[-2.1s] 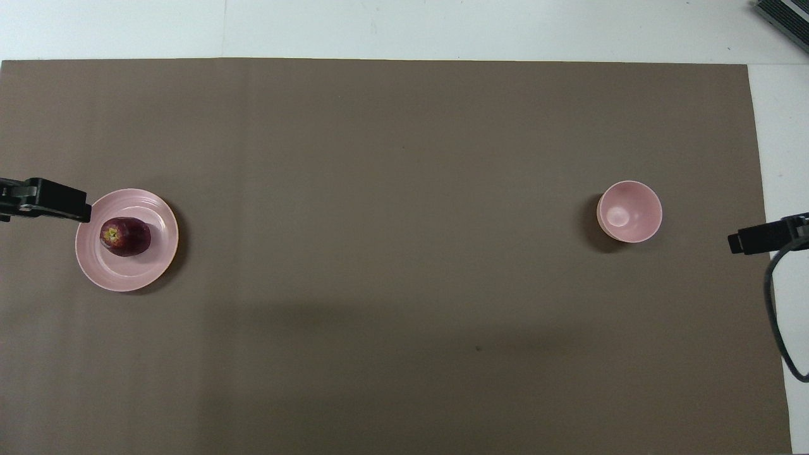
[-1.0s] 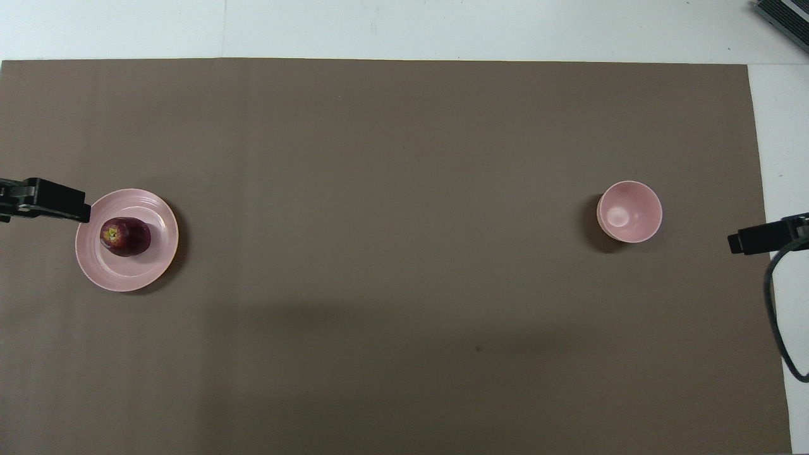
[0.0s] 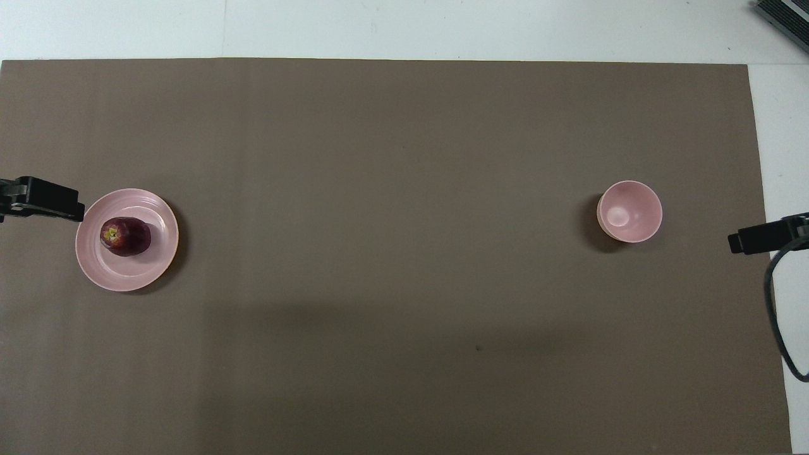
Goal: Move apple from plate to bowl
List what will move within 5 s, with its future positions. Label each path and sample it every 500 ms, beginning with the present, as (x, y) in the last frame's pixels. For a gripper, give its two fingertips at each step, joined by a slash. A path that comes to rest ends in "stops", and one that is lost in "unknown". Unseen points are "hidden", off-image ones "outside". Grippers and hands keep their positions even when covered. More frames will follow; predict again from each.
dark red apple: (125, 236) (125, 236) (125, 236) (125, 236) (125, 236) (125, 236) (126, 231) (159, 220) (210, 223) (265, 233) (355, 242)
robot's left gripper: (56, 210)/outside (59, 194)/outside (80, 199)/(20, 199) (122, 212)/(71, 212) (141, 221)/(93, 222) (136, 225)/(98, 227) (135, 212)/(100, 221) (167, 205)/(130, 213) (235, 204)/(202, 222) (313, 220)/(284, 243) (375, 222)/(352, 257)
robot's right gripper: (808, 233)/(738, 243) (808, 234)/(738, 244) outside/(765, 244) outside/(744, 237) (782, 233)/(713, 231) (759, 233)/(694, 231) (710, 244)/(652, 243) (616, 233)/(567, 229) (508, 236)/(470, 224) (465, 243)/(436, 224) (442, 243)/(422, 222)

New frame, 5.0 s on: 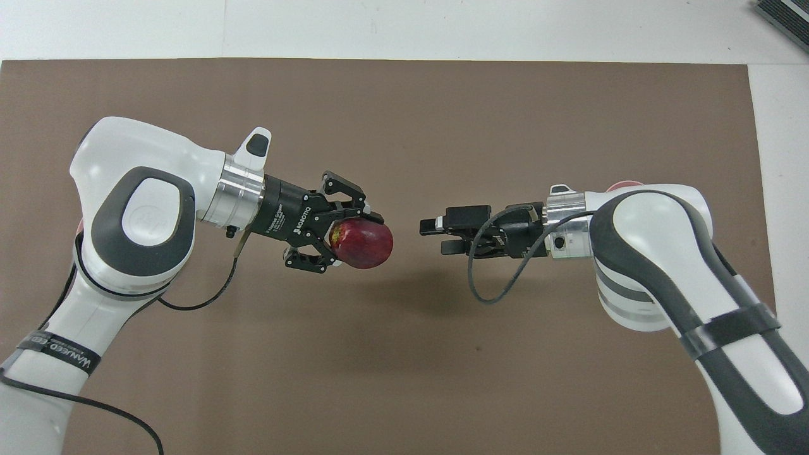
dark red apple: (362, 243) (394, 232) (435, 235) (451, 237) (462, 241) stops
robot's left gripper: (378, 221)/(355, 257) (401, 201)/(390, 245) (447, 209)/(441, 254) (465, 216)/(459, 260) stops
robot's right gripper: (441, 245)/(422, 225) (466, 247)/(459, 232) (460, 230)/(453, 217) (463, 229)/(455, 215) (463, 228)/(455, 215) (460, 233)/(452, 221) stops

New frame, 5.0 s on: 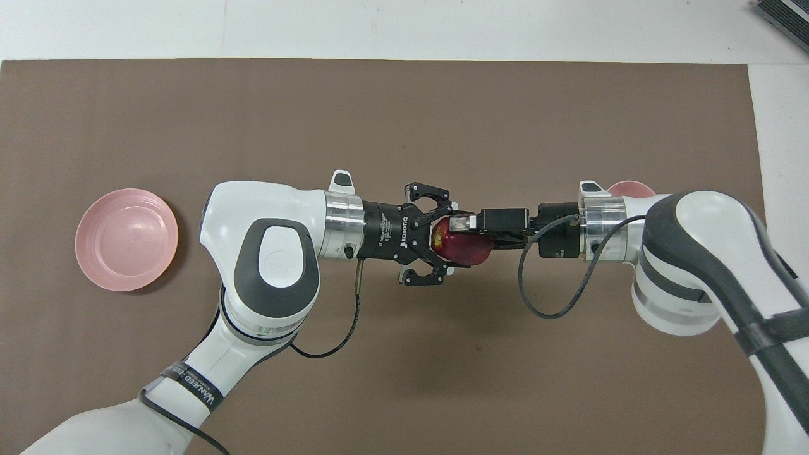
dark red apple: (463, 240) (462, 242) (464, 241) (465, 244) (501, 241) (567, 230) (632, 218) (660, 197) hidden hidden hidden
robot's left gripper: (469, 216)/(466, 261) (465, 207)/(461, 265) (428, 191)/(423, 248) (332, 170)/(316, 223) (265, 156)/(236, 204) (166, 157)/(114, 185) (100, 166)/(32, 171) (99, 169)/(30, 174) (98, 184)/(24, 186) (64, 191)/outside (55, 196)/outside
robot's right gripper: (460, 236)/(451, 224) (460, 239)/(450, 228) (462, 238)/(452, 226) (467, 242)/(456, 232) (483, 241)/(469, 229) (578, 228)/(557, 221) (646, 207)/(615, 208) (684, 174)/(641, 192) (666, 182)/(623, 202) (660, 192)/(618, 212) (657, 199)/(616, 218)

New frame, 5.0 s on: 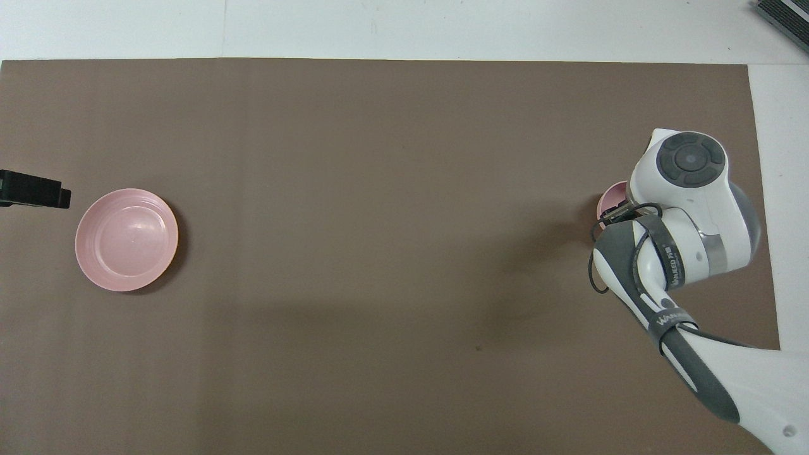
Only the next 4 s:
robot's right gripper: (656, 199)/(616, 219) (654, 202)/(615, 221) (658, 200)/(615, 221) (662, 194)/(617, 215) (678, 187)/(625, 198) (739, 210)/(675, 211) (803, 237)/(729, 237) (802, 240)/(729, 239) outside/(745, 246)

